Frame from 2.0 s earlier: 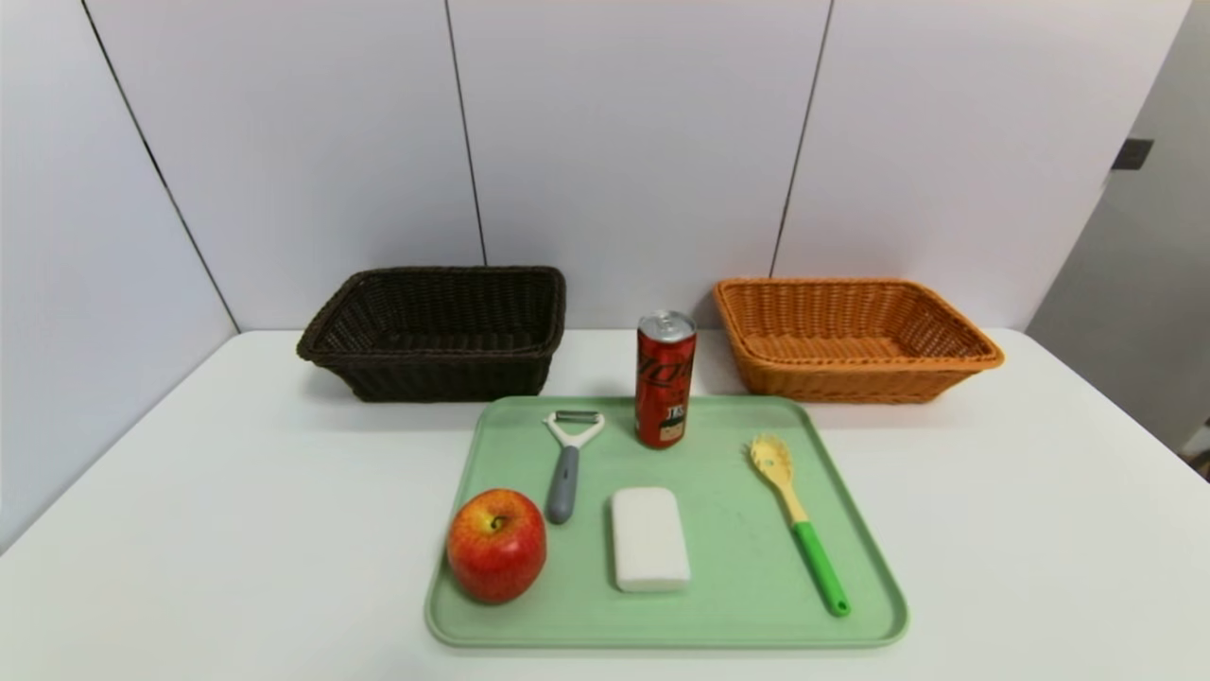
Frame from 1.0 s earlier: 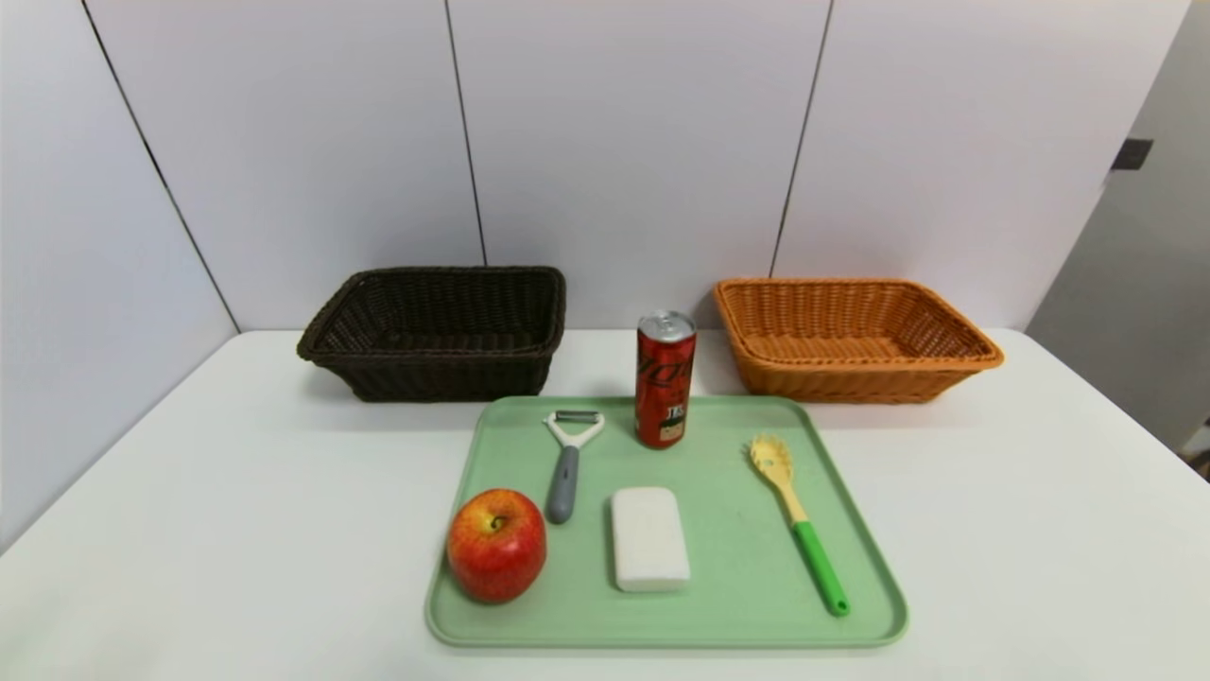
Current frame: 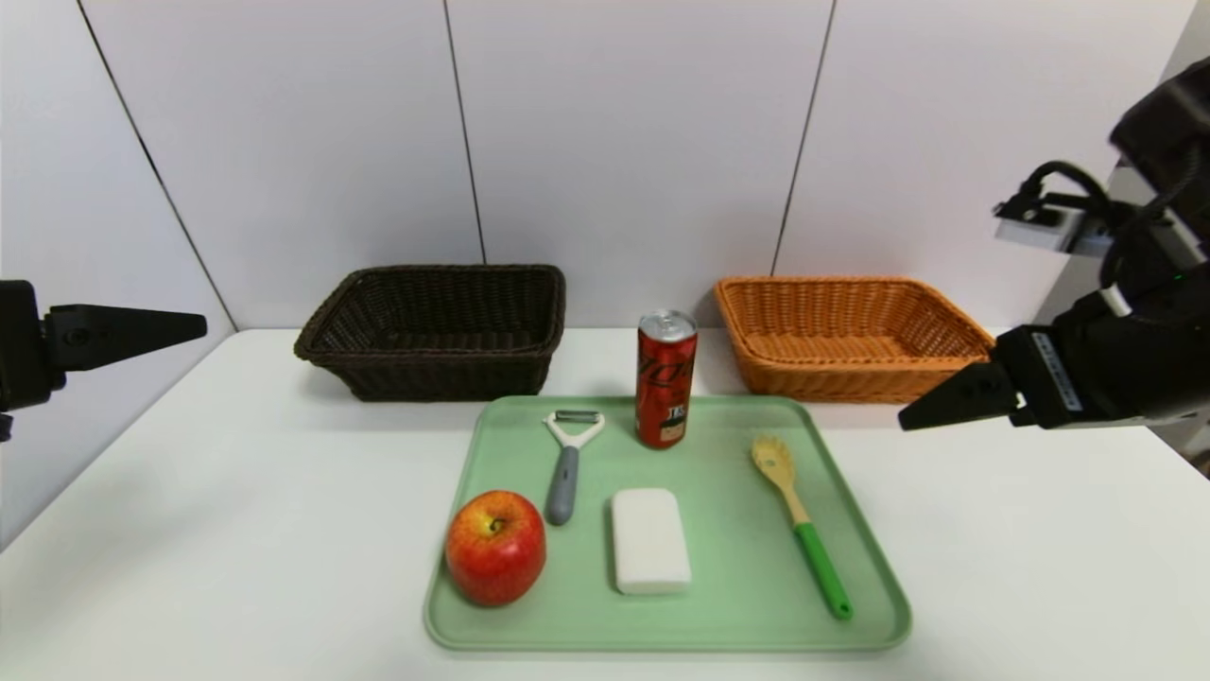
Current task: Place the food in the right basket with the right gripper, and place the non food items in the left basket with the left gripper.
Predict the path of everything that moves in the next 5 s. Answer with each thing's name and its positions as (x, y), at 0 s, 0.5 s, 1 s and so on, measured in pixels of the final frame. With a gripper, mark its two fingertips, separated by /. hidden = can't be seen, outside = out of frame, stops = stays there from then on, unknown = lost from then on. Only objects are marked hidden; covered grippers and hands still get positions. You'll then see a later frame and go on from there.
robot's left gripper: (65, 330)/(193, 320) (126, 412)/(247, 403) (106, 481)/(230, 470) (71, 518)/(200, 508) (60, 545)/(190, 536) (55, 559)/(184, 548) (32, 575)/(163, 565) (6, 592)/(138, 584) outside/(124, 597) outside/(117, 604) outside/(119, 607)
robot's right gripper: (906, 406)/(1005, 401) (748, 476)/(838, 443) (552, 456)/(669, 440) (438, 492)/(570, 468) (415, 518)/(548, 483) (402, 541)/(531, 498) (405, 552)/(531, 506) (421, 554)/(539, 506) (420, 558)/(534, 509) (430, 556)/(540, 508) (450, 550)/(528, 515)

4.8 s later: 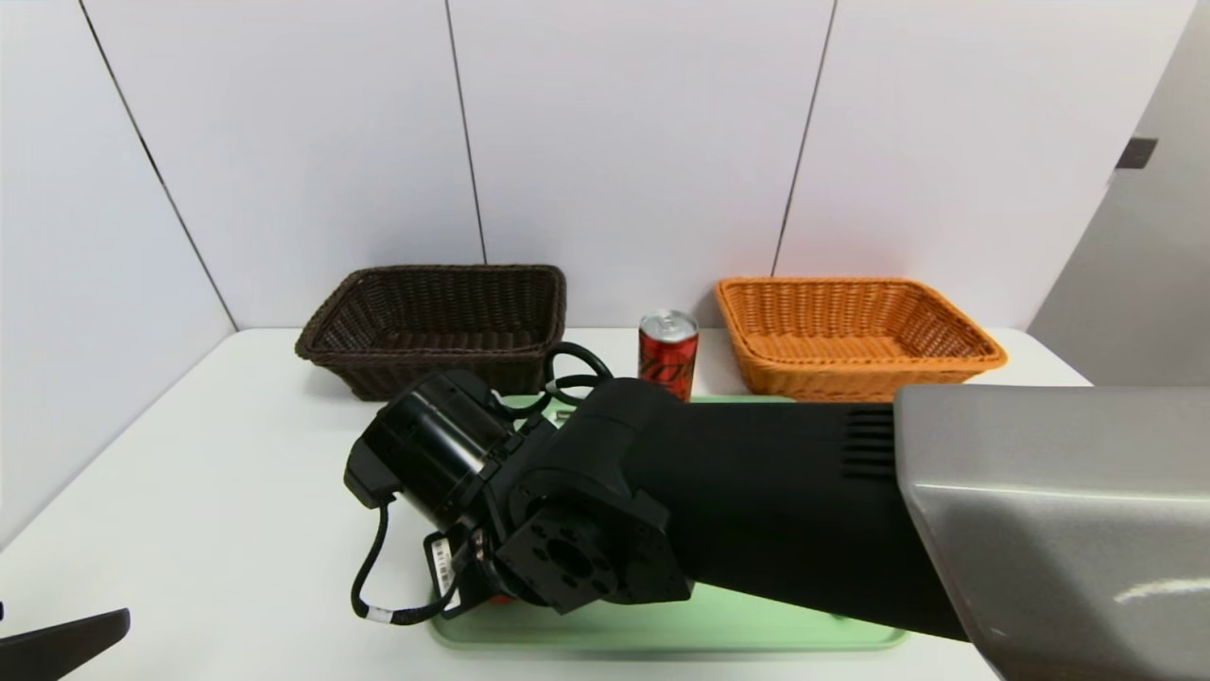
red apple: (495, 547) (499, 528) (533, 382) (677, 325) (820, 269) (870, 264) (858, 295) (846, 325) stops
robot's left gripper: outside/(118, 605) outside/(120, 610) outside/(113, 619) (5, 606)/(135, 603) (24, 595)/(152, 592) (40, 595)/(165, 592) (42, 597)/(165, 595) (41, 598)/(165, 595) (36, 600)/(160, 597) (31, 601)/(154, 600) (32, 604)/(152, 606)
robot's right gripper: (448, 549)/(528, 514) (448, 537)/(528, 502) (483, 395)/(567, 359) (677, 189)/(752, 182) (833, 193)/(898, 195) (831, 277)/(888, 278) (816, 315)/(868, 318) (814, 321)/(870, 325) (812, 314)/(878, 318) (817, 239)/(897, 245) (762, 260)/(858, 253)

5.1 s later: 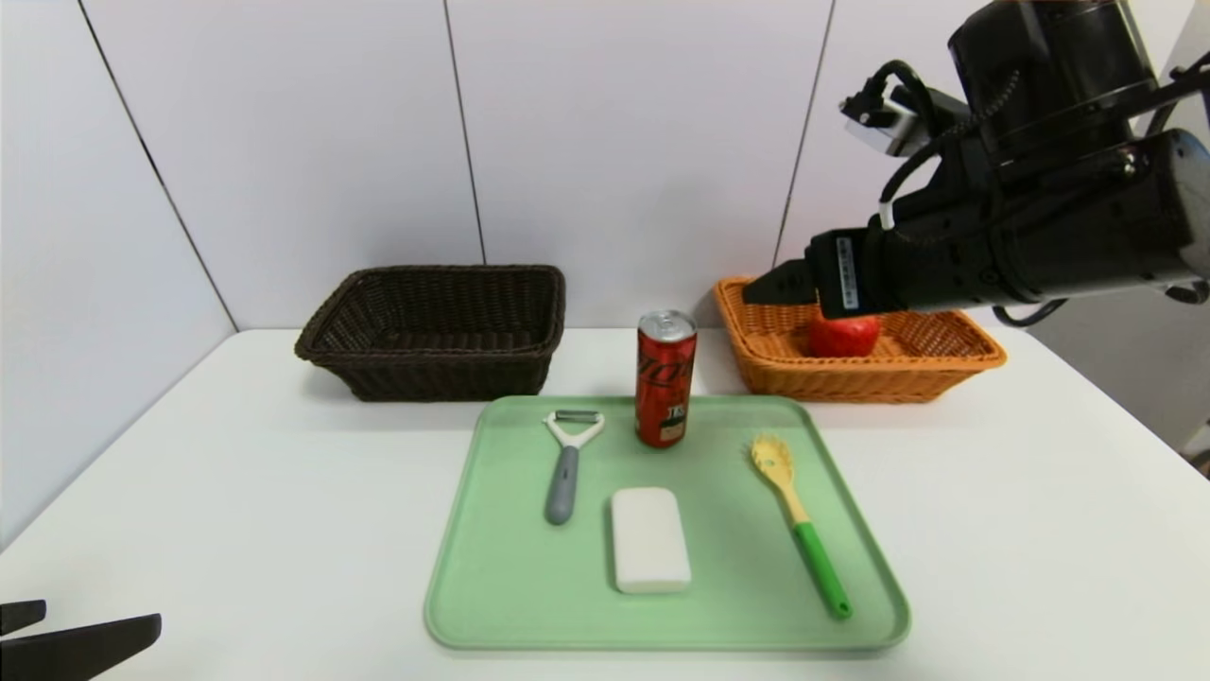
red cola can: (664, 380) (664, 380) (664, 380) (664, 380) (664, 380) (664, 380) (664, 380) (664, 380) (664, 379) (664, 368) (667, 318)
robot's left gripper: (31, 606)/(151, 608) (41, 610)/(155, 615) (41, 610)/(155, 615) (52, 603)/(165, 609) (60, 603)/(174, 608) stops
robot's right gripper: (754, 276)/(851, 266) (727, 309)/(829, 287) (704, 383)/(804, 358) (673, 397)/(768, 376) (645, 410)/(737, 388) (632, 408)/(721, 388) (625, 389)/(711, 372) (621, 372)/(704, 359) (618, 369)/(698, 357) (638, 366)/(681, 360) (636, 345)/(678, 340)

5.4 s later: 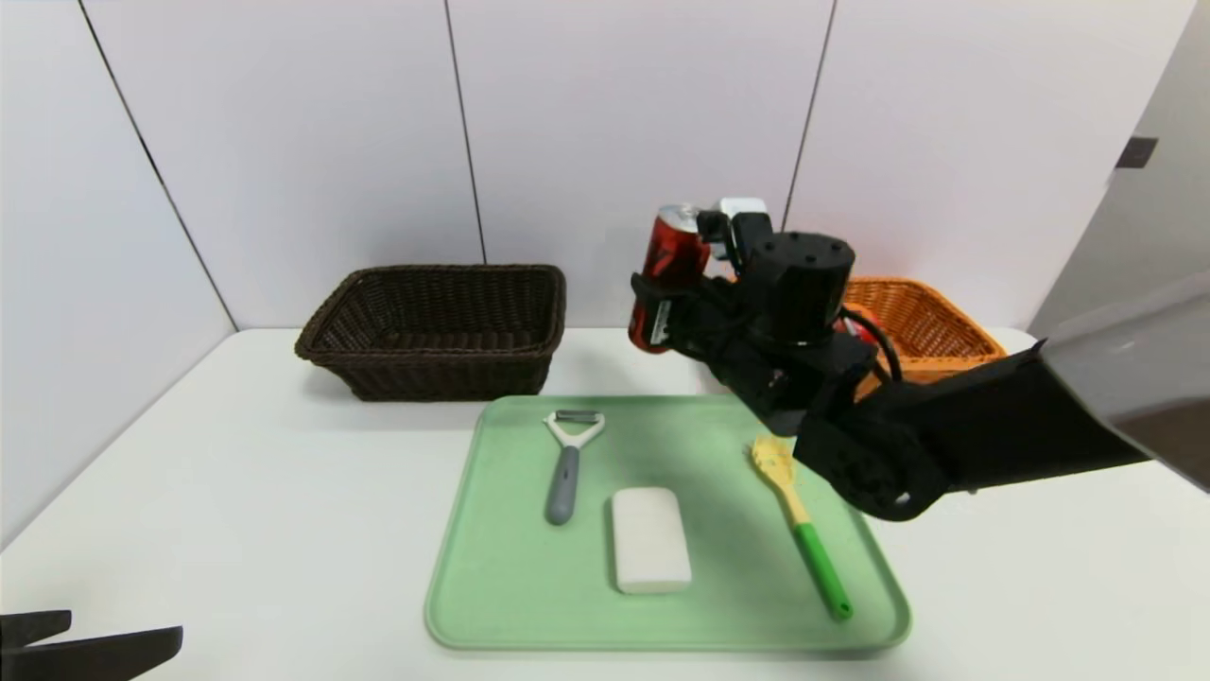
red cola can: (669, 278) (748, 207) (798, 191) (794, 251) (791, 275) (789, 286) (786, 289) (783, 293) (786, 293) stops
robot's left gripper: (59, 615)/(174, 621) (71, 612)/(186, 618) (87, 600)/(200, 606) (94, 593)/(207, 598) (94, 594)/(207, 599) (95, 596)/(208, 601) (95, 596)/(208, 601) (94, 596)/(206, 602) (87, 599)/(199, 606) stops
robot's right gripper: (641, 271)/(685, 269) (723, 187)/(766, 188) (773, 177)/(815, 180) (772, 240)/(810, 242) (772, 261)/(809, 263) (766, 277)/(802, 279) (762, 280)/(798, 282) (761, 281)/(796, 283) (767, 278)/(803, 279) (760, 279)/(811, 281) (762, 257)/(828, 259)

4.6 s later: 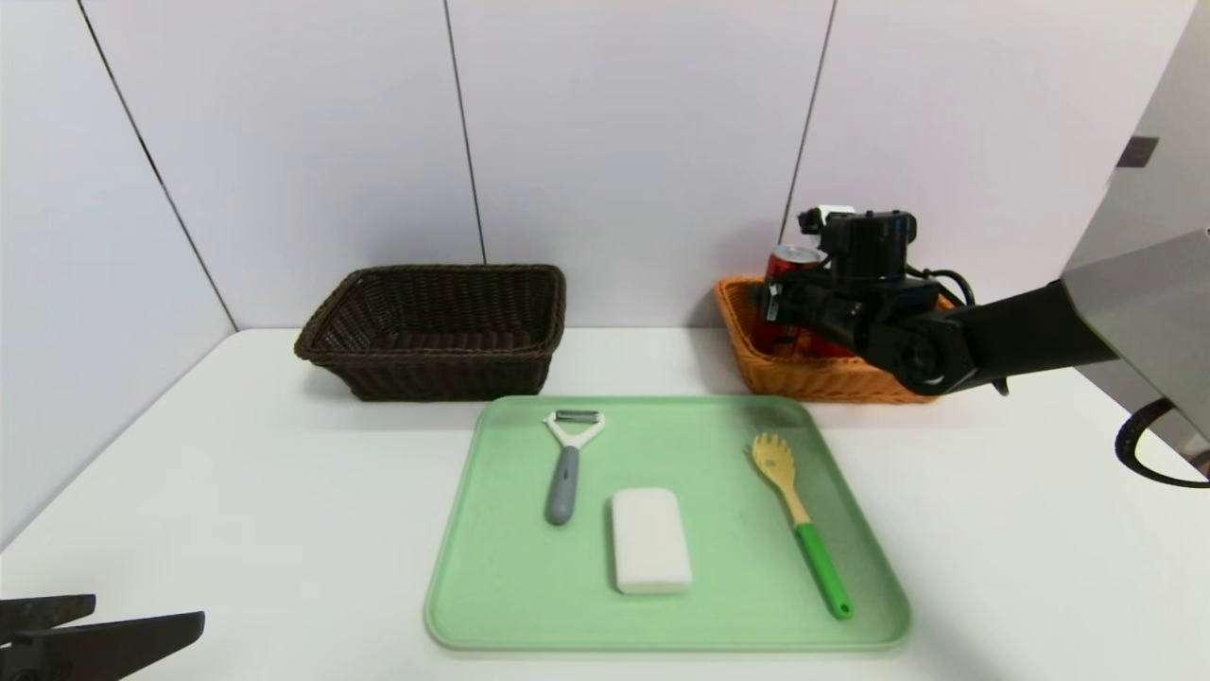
robot's left gripper: (85, 599)/(197, 606) (80, 599)/(192, 606) (71, 584)/(181, 592) (75, 577)/(181, 596) (70, 574)/(175, 594) (65, 581)/(169, 603) (63, 591)/(166, 614) (61, 597)/(164, 622) (53, 605)/(156, 632) stops
robot's right gripper: (758, 279)/(812, 281) (771, 248)/(841, 248) (788, 199)/(879, 189) (815, 239)/(924, 246) (821, 338)/(936, 338) (800, 392)/(923, 385) (808, 461)/(931, 441) (761, 493)/(875, 481) (737, 508)/(842, 500) (731, 509)/(831, 504) (728, 512)/(827, 509)

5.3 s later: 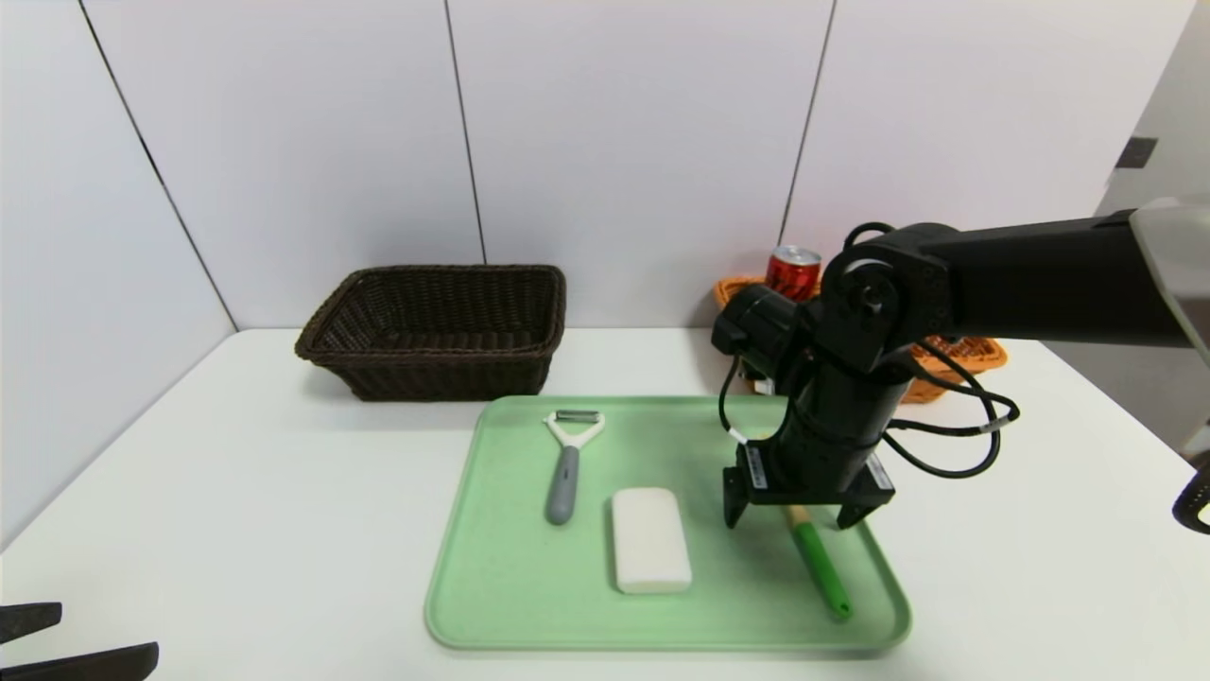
green-handled wooden pasta spoon: (800, 524) (800, 524) (800, 524) (784, 503) (732, 431) (632, 292) (558, 225) (515, 249) (518, 268) (519, 290) (475, 352)
robot's left gripper: (49, 607)/(151, 634) (46, 609)/(148, 637) (43, 611)/(145, 639) (41, 610)/(143, 638) (44, 611)/(147, 638) (48, 596)/(159, 617) (51, 604)/(165, 624) (45, 630)/(162, 652) (49, 640)/(167, 663) (45, 643)/(162, 667) (27, 633)/(147, 655)
robot's right gripper: (729, 513)/(828, 509) (729, 516)/(827, 512) (747, 516)/(810, 514) (776, 515)/(783, 515) (738, 442)/(745, 442) (629, 279)/(636, 280) (548, 206)/(555, 207) (511, 239)/(518, 238) (514, 266)/(520, 265) (515, 278)/(527, 275) (496, 275)/(549, 260)

